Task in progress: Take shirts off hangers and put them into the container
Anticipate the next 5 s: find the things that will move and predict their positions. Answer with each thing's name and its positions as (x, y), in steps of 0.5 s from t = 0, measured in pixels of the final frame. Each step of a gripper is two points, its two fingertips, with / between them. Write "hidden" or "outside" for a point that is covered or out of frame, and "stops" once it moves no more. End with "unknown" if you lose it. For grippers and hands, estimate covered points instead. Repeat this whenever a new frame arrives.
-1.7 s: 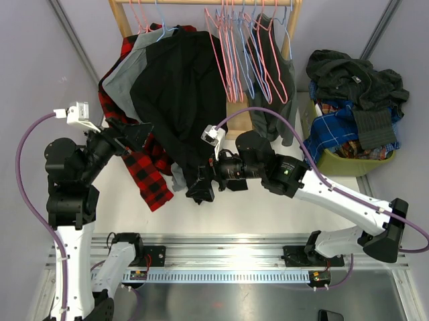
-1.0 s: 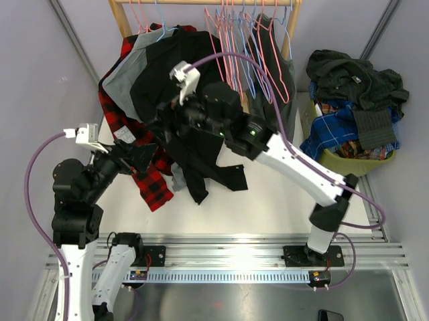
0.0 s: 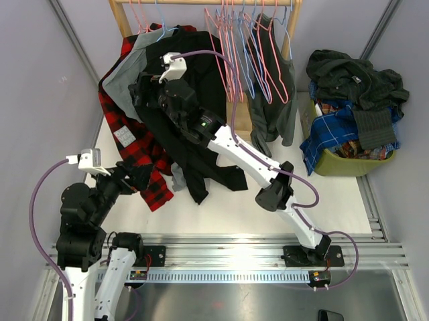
black shirt: (184, 106) (184, 106) (184, 106) (184, 106) (184, 106) (200, 115) (238, 130) (248, 127) stops
blue hanger: (170, 54) (170, 54) (170, 54) (170, 54) (171, 54) (182, 51) (213, 51) (232, 51) stops
light gray shirt: (151, 100) (151, 100) (151, 100) (152, 100) (155, 100) (175, 107) (219, 97) (235, 94) (234, 94) stops
pink hanger: (151, 54) (151, 54) (151, 54) (153, 54) (157, 54) (171, 52) (207, 52) (226, 52) (223, 53) stops
red plaid shirt: (141, 124) (141, 124) (141, 124) (142, 124) (145, 124) (158, 130) (191, 122) (207, 122) (202, 121) stops
robot's left gripper: (130, 165)/(151, 163) (122, 131)/(147, 128) (105, 76)/(134, 72) (70, 72)/(92, 61) (126, 63)/(128, 62) (172, 66)/(174, 66) (215, 63)/(217, 63) (240, 68)/(241, 68) (190, 86)/(211, 93) (145, 124)/(170, 130) (148, 138)/(172, 142)
robot's right gripper: (131, 87)/(156, 85) (167, 102)/(193, 95) (199, 125)/(224, 114) (209, 142)/(231, 131) (210, 142)/(232, 131) (213, 143)/(235, 133) (222, 144)/(245, 135) (224, 146)/(248, 136) (223, 146)/(247, 136) (229, 104)/(257, 96) (227, 47)/(250, 41)

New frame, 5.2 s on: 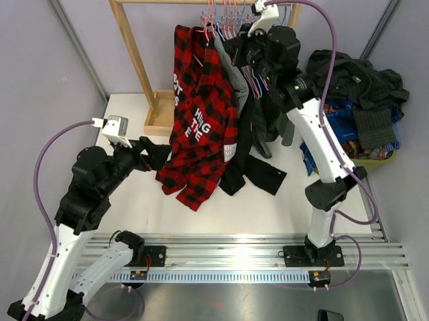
black shirt: (248, 127) (251, 127) (260, 124) (264, 122) (265, 122) (265, 122) (265, 122) (257, 121) (246, 120) stops
blue hanger: (231, 51) (233, 50) (243, 46) (247, 44) (247, 44) (246, 44) (244, 44) (232, 45) (222, 45) stops
light gray shirt: (232, 95) (236, 94) (243, 90) (245, 89) (239, 92) (241, 90) (240, 90) (226, 100) (211, 112) (215, 112) (216, 112)
pink hanger: (222, 54) (225, 52) (234, 47) (237, 45) (232, 47) (234, 46) (232, 45) (217, 46) (204, 47) (209, 47) (210, 47)
red plaid shirt: (200, 120) (201, 120) (210, 116) (215, 113) (209, 116) (213, 115) (213, 114) (204, 118) (190, 124) stops
robot's left gripper: (148, 142)/(170, 146) (145, 149)/(167, 153) (147, 151)/(168, 155) (148, 153)/(170, 156) (150, 153)/(170, 157) (149, 154)/(169, 158) (148, 155)/(169, 158) (148, 158)/(169, 162) stops
robot's right gripper: (224, 43)/(224, 43) (222, 46)/(222, 46) (245, 43)/(245, 43) (251, 58)/(251, 58) (218, 83)/(235, 78) (259, 50)/(259, 50) (254, 60)/(254, 60) (225, 84)/(225, 84) (184, 110)/(184, 110) (201, 102)/(213, 95) (226, 96)/(242, 86)

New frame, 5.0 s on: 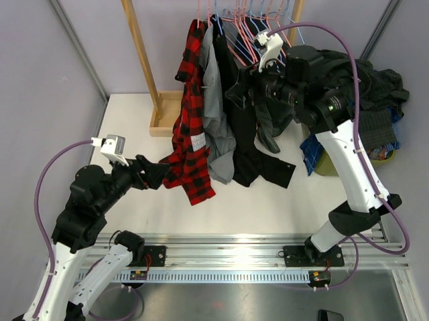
black shirt: (245, 120) (245, 120) (248, 119) (256, 125) (266, 158) (244, 181) (229, 183) (226, 187) (222, 189) (217, 188) (213, 188)
blue hanger: (224, 45) (224, 45) (235, 45) (248, 68) (255, 121) (221, 169) (205, 171) (197, 178) (190, 174) (179, 177) (167, 185)
light gray shirt: (216, 112) (216, 112) (221, 111) (221, 110) (217, 110) (209, 97) (207, 99) (206, 100) stops
red plaid shirt: (190, 124) (190, 124) (194, 121) (193, 120) (192, 122) (185, 120) (182, 120) (180, 120) stops
robot's left gripper: (149, 161)/(169, 164) (149, 162)/(169, 165) (148, 162)/(168, 165) (148, 162)/(169, 166) (161, 159)/(179, 164) (176, 154)/(184, 171) (189, 149)/(193, 167) (195, 143)/(195, 153) (192, 152)/(192, 153) (160, 130)/(161, 130) (158, 163)/(158, 164)
robot's right gripper: (226, 93)/(243, 84) (225, 82)/(234, 78) (239, 76)/(239, 76) (257, 68)/(257, 68) (291, 150)/(291, 150) (270, 190)/(270, 190) (257, 186)/(257, 186) (256, 193)/(256, 193) (253, 191)/(253, 189) (252, 194)/(253, 185) (274, 155)/(274, 155)

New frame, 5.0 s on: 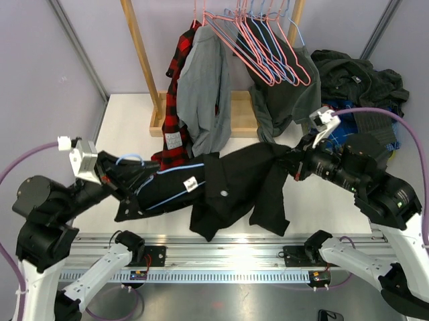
black shirt: (213, 187) (207, 195) (203, 204) (199, 214) (196, 221) stops
blue hanger: (168, 185) (153, 193) (166, 190) (178, 187) (189, 184) (191, 179) (189, 175) (213, 146) (254, 86) (244, 54) (231, 39)
robot's left gripper: (158, 163)/(158, 164) (141, 183)/(141, 184) (157, 157)/(157, 158) (164, 149)/(164, 150) (193, 168)/(192, 169) (198, 160)/(197, 161) (202, 145)/(193, 172) (113, 118)/(141, 130) (84, 152)/(111, 148) (93, 157)/(119, 154) (90, 160)/(116, 158)
robot's right gripper: (274, 155)/(274, 155) (280, 141)/(280, 141) (217, 192)/(217, 192) (260, 167)/(280, 156) (260, 193)/(270, 173) (250, 216)/(255, 197) (250, 209)/(250, 209) (259, 193)/(259, 193) (294, 148)/(294, 148) (249, 122)/(249, 122) (234, 83)/(234, 83)

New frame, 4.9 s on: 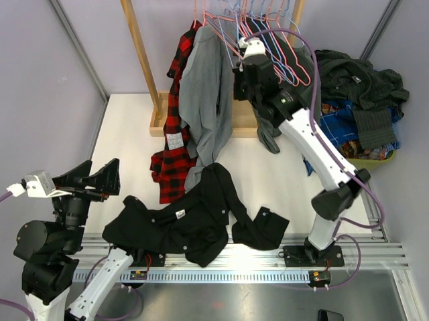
black shirt: (196, 221) (196, 221) (196, 221) (192, 223) (187, 224) (200, 219) (249, 191) (299, 164) (364, 105) (386, 80) (383, 74)
blue hanger: (231, 39) (231, 43) (235, 48) stops
light gray shirt: (205, 102) (206, 102) (206, 102) (207, 102) (208, 102) (208, 103) (212, 109) (216, 115) stops
robot's left gripper: (90, 160)/(116, 158) (89, 162)/(115, 160) (91, 162)/(116, 161) (95, 162)/(118, 161) (96, 166)/(120, 165) (98, 166)/(122, 166) (111, 161)/(133, 161) (114, 161)/(136, 162) (121, 158)/(143, 159) (120, 156)/(142, 157) (118, 156)/(141, 156)
robot's right gripper: (237, 85)/(237, 85) (222, 92)/(237, 89) (226, 149)/(249, 140) (201, 214)/(221, 203) (173, 226)/(191, 214) (198, 214)/(198, 214) (246, 212)/(246, 212) (309, 152)/(309, 152) (391, 81)/(391, 81) outside outside

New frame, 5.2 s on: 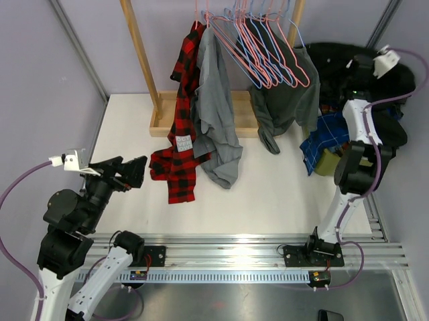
blue hanger: (235, 48) (235, 48) (235, 48) (235, 48) (235, 48) (236, 47) (237, 46) (238, 46) (243, 46) (250, 41) (234, 51)
light gray shirt: (217, 115) (217, 115) (217, 115) (217, 115) (217, 115) (219, 113) (221, 110) (223, 107) (228, 99) (239, 99) (260, 162)
pink hanger: (210, 47) (210, 47) (210, 47) (210, 47) (210, 47) (212, 47) (215, 47) (216, 47) (229, 45) (242, 54) (246, 133)
red plaid shirt: (182, 122) (182, 122) (182, 122) (182, 122) (182, 122) (184, 122) (185, 122) (186, 122) (188, 122) (189, 122) (192, 122)
robot's left gripper: (122, 157)/(145, 155) (129, 159)/(151, 158) (129, 161)/(150, 160) (127, 162)/(148, 164) (125, 164)/(147, 166) (120, 168)/(143, 170) (119, 170)/(141, 173) (118, 172)/(140, 174) (117, 172)/(139, 174) (123, 167)/(145, 169) (142, 152)/(164, 157)
robot's right gripper: (366, 76)/(366, 76) (351, 83)/(361, 94) (368, 41)/(389, 58) (242, 76)/(257, 67) (193, 68)/(213, 63) (206, 72)/(228, 73) (221, 75)/(221, 75) (220, 67)/(220, 67) (235, 73)/(235, 73) (251, 79)/(251, 79) (283, 160)/(283, 160)

